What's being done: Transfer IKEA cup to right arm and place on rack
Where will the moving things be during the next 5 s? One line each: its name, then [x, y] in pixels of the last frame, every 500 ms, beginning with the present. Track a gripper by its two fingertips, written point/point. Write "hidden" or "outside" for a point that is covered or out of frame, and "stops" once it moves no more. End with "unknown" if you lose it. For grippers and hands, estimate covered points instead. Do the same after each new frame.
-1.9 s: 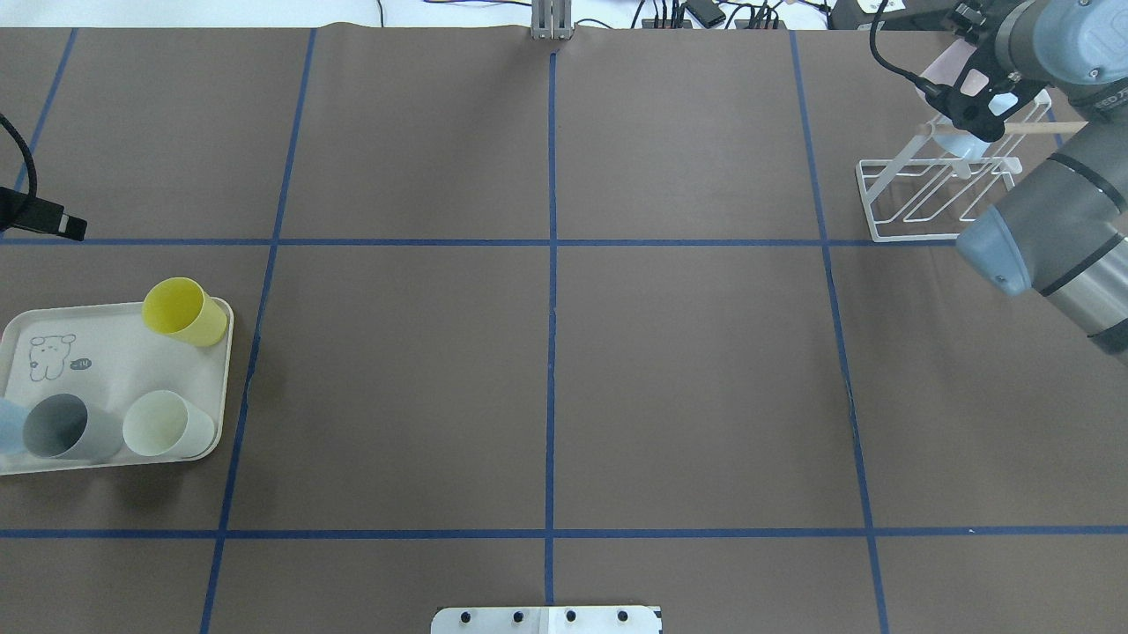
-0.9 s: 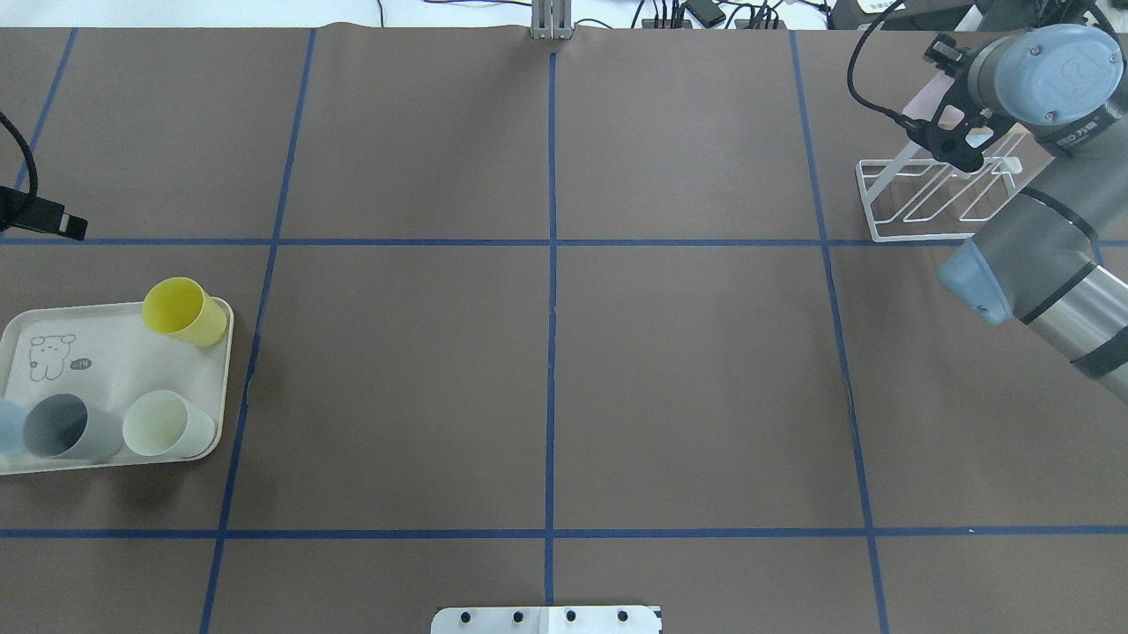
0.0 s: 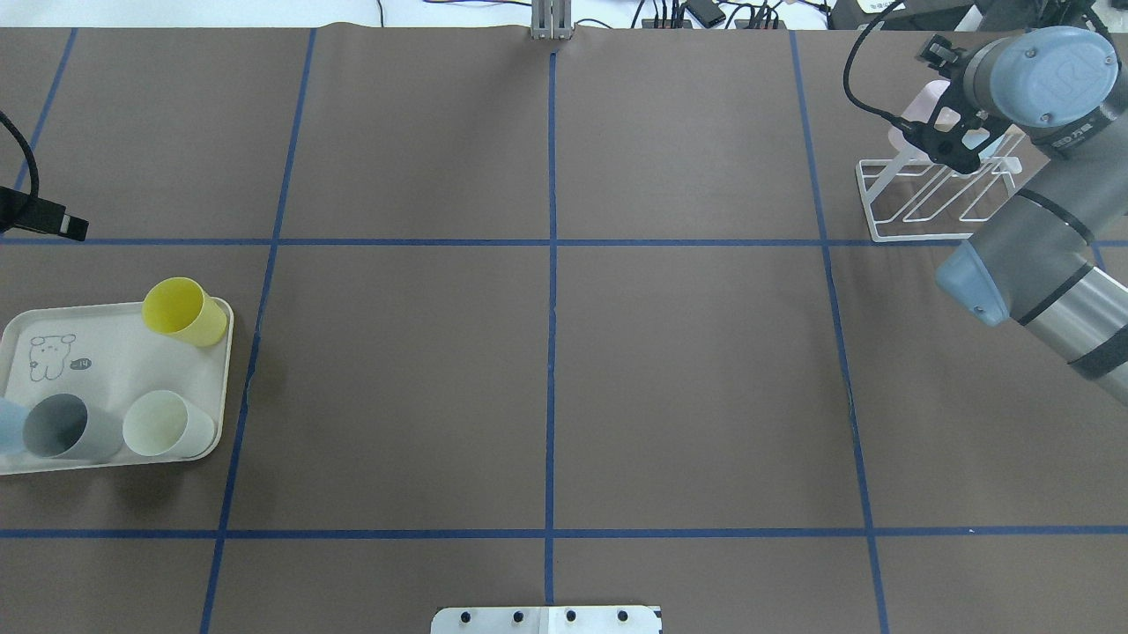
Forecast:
yellow cup: [185, 312] [185, 312] [185, 312] [185, 312] [185, 312] [185, 312] [185, 312] [186, 312] [183, 308] [159, 284] [206, 244]
robot's left gripper: [10, 218]/[80, 229] [9, 218]/[79, 230] outside/[64, 237] outside/[43, 256] outside/[62, 262] [75, 284]/[137, 283] [121, 299]/[162, 299] [141, 302]/[152, 302] [147, 303]/[149, 303] [112, 276]/[114, 276] [154, 230]/[156, 229]
robot's right gripper: [984, 93]/[936, 66] [972, 79]/[914, 42] [906, 95]/[880, 29] [795, 164]/[819, 91] [720, 219]/[762, 159] [682, 251]/[726, 196] [677, 257]/[720, 201] [678, 258]/[721, 203] [679, 260]/[722, 205] [659, 272]/[700, 216] [609, 308]/[644, 250]

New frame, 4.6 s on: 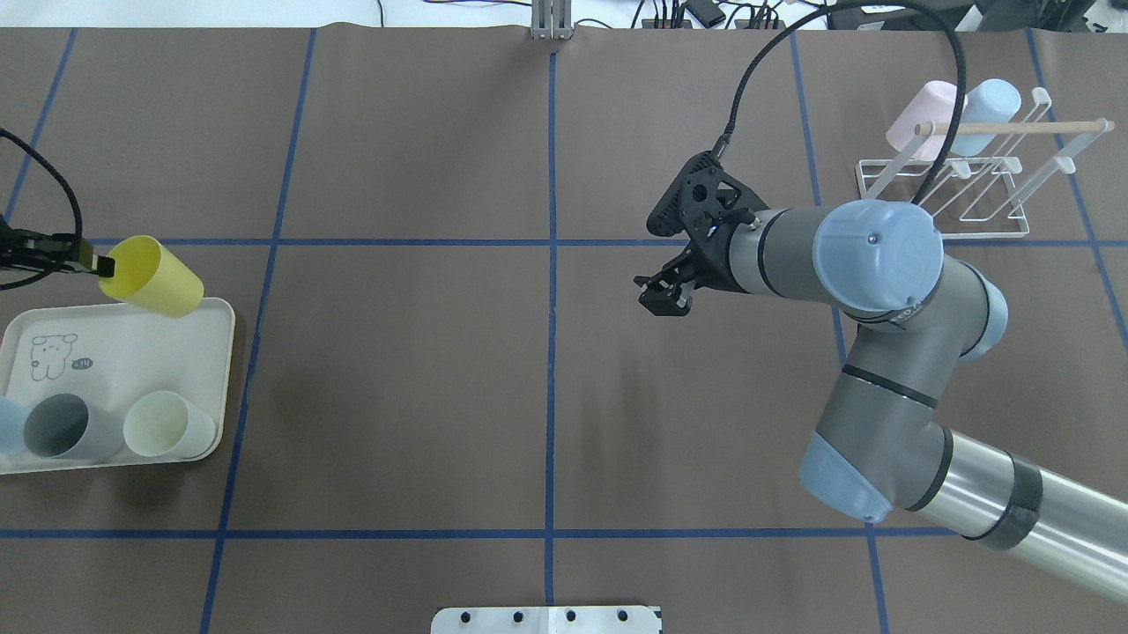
yellow cup: [152, 276] [228, 231] [338, 207] [486, 244] [525, 258] [541, 271] [552, 282] [558, 289] [563, 290] [568, 286] [602, 263]
robot's left gripper: [110, 264]/[112, 264] [174, 221]/[175, 221] [286, 211]/[287, 209] [437, 250]/[438, 248] [485, 267]/[487, 266] [503, 283]/[505, 282] [513, 290]/[514, 289] [514, 294]/[515, 293] [514, 295]/[517, 292] [485, 298]/[527, 266] [417, 265]/[472, 226]
robot's right gripper: [644, 282]/[683, 225] [599, 316]/[631, 256] [583, 323]/[613, 261] [571, 333]/[600, 269] [564, 340]/[593, 273] [560, 345]/[588, 277] [556, 346]/[584, 279] [555, 343]/[581, 282] [553, 337]/[573, 288] [555, 336]/[575, 288] [598, 304]/[618, 258]

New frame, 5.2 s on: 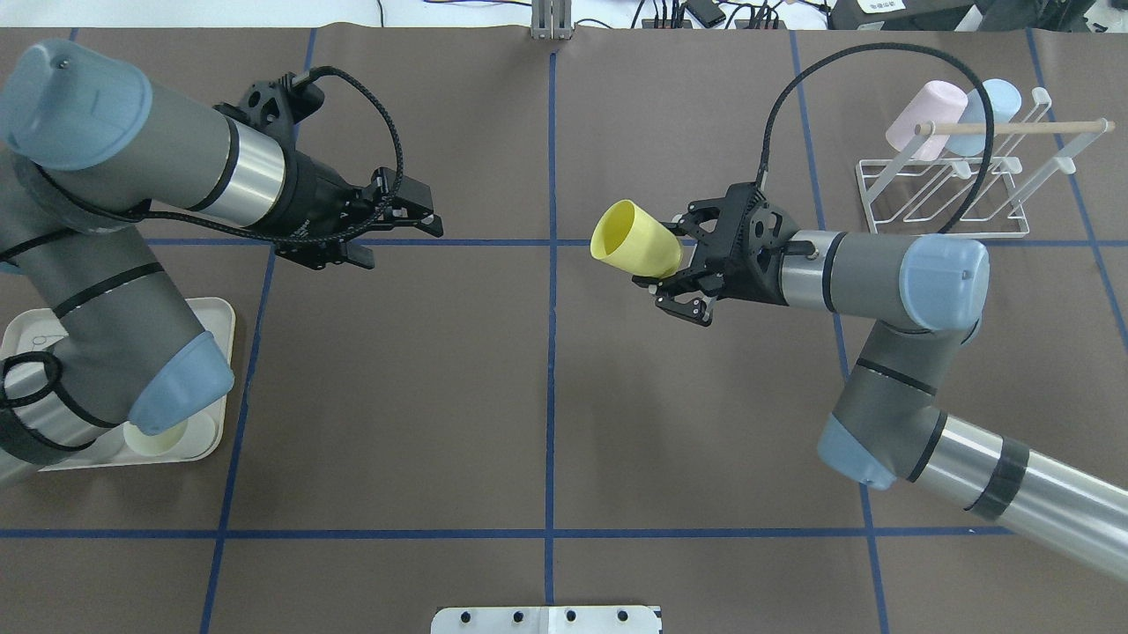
yellow cup: [636, 240] [763, 144] [923, 65] [1028, 13] [1033, 4] hidden hidden [1105, 17] [1093, 42] [1082, 68] [1084, 69]
robot's left gripper: [370, 256]/[432, 228] [184, 232]/[255, 232] [104, 215]/[177, 224] [97, 218]/[170, 227] [97, 219]/[170, 228] stops
robot's right gripper: [638, 278]/[654, 231] [766, 184]/[774, 134] [951, 74]/[955, 15] [1062, 24]/outside [1041, 16]/outside outside outside outside [1117, 53]/[1076, 26] [1121, 61]/[1079, 37] outside/[1092, 29]

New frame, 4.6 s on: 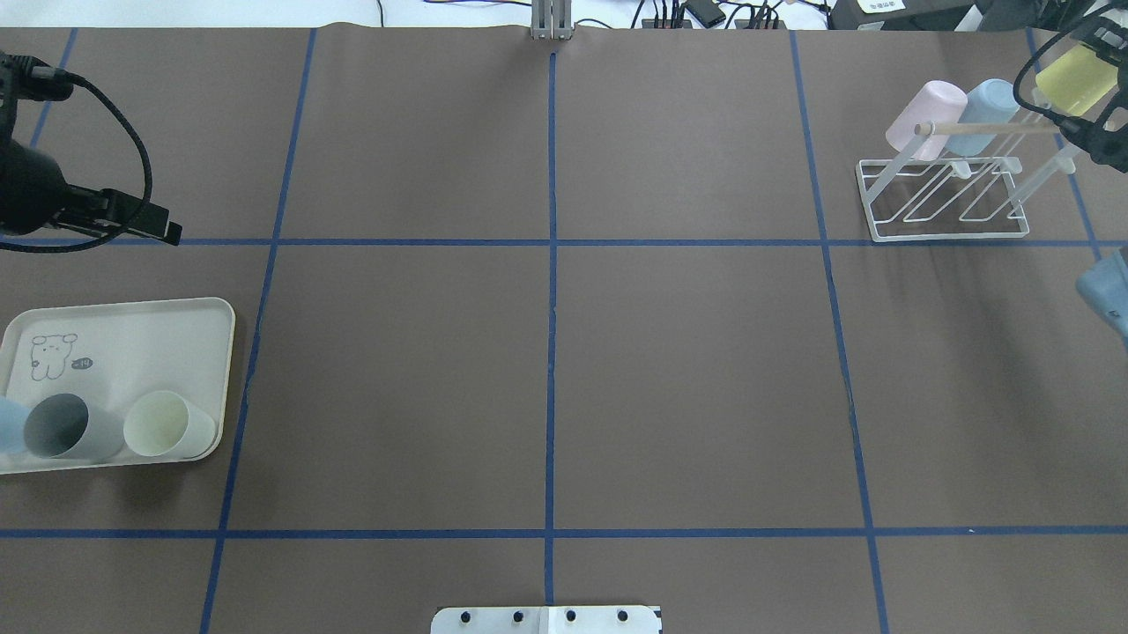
yellow cup: [1079, 76] [1085, 67] [1077, 65] [1072, 70] [1069, 73] [1064, 78] [1060, 82] [1061, 85] [1057, 90] [1045, 99] [1033, 107]
robot's right gripper: [1126, 61]/[1084, 37] outside/[1092, 26] [1125, 49]/[1082, 26] [1123, 55]/[1079, 31] [1115, 60]/[1071, 38] [1112, 64]/[1068, 42] [1103, 69]/[1059, 48] [1105, 74]/[1061, 53] [1106, 78]/[1062, 58] [1100, 71]/[1053, 54] [1109, 73]/[1042, 50]

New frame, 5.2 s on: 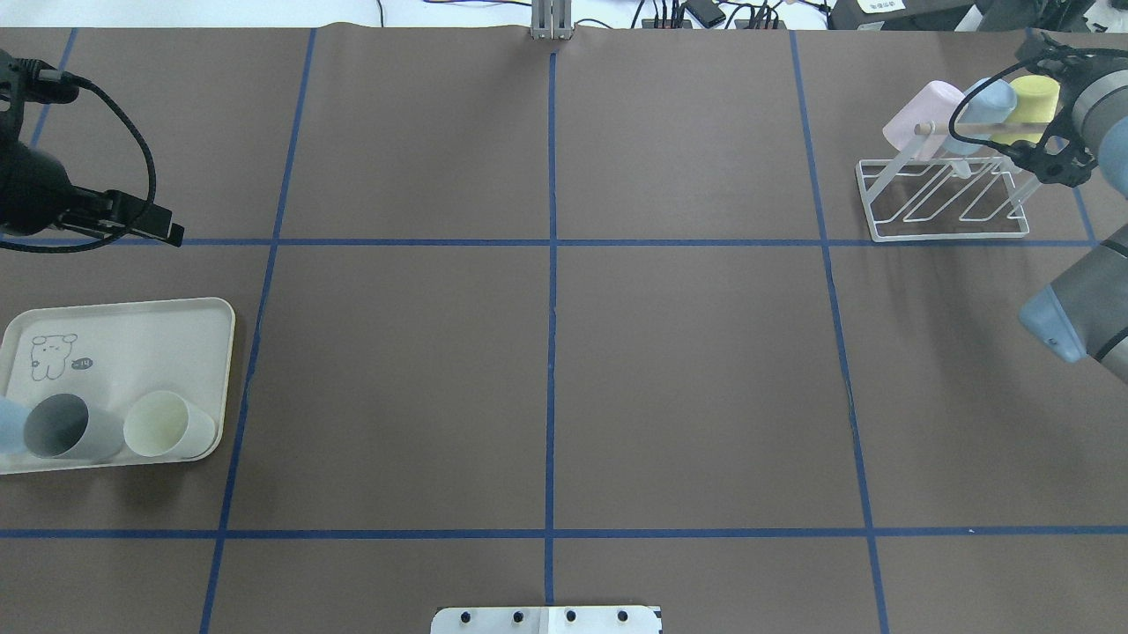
robot's left gripper: [105, 227]/[176, 235] [104, 226]/[176, 235] [94, 225]/[167, 233] [11, 225]/[87, 244] outside/[2, 294] outside outside outside outside outside outside
robot's right gripper: [1105, 63]/[1038, 39] [1083, 47]/[1027, 11] [1038, 103]/[1032, 33] [993, 157]/[1032, 84] [947, 206]/[988, 151] [900, 260]/[935, 209] [874, 296]/[909, 244] [889, 311]/[920, 254] stops

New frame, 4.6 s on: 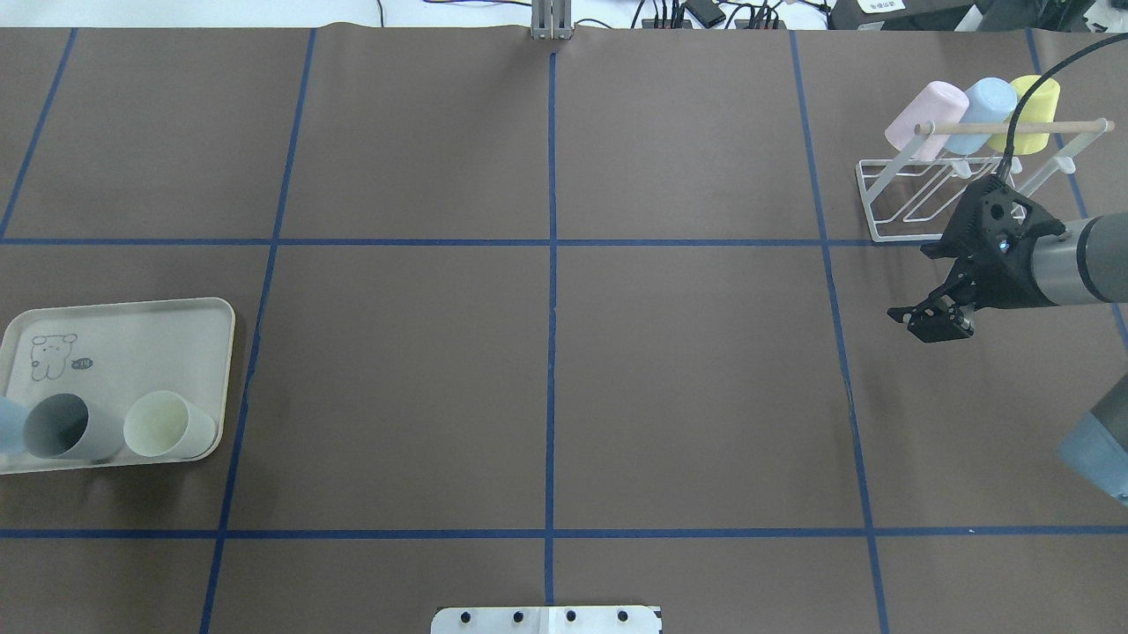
light blue cup: [5, 428] [5, 429] [5, 430] [5, 430] [5, 418] [21, 321] [38, 217] [121, 183] [225, 211] [337, 227] [406, 240]
robot's left gripper: outside outside outside outside outside outside outside [88, 179]/[89, 179] [199, 219]/[199, 219] [285, 233]/[286, 233] [386, 249]/[386, 248]
robot's right gripper: [893, 314]/[922, 256] [893, 314]/[922, 256] [893, 314]/[922, 256] [892, 314]/[921, 256] [878, 308]/[906, 249] [844, 305]/[869, 245] [776, 314]/[799, 253] [685, 326]/[705, 264] [594, 362]/[613, 295] [547, 383]/[566, 312] [528, 390]/[549, 316]

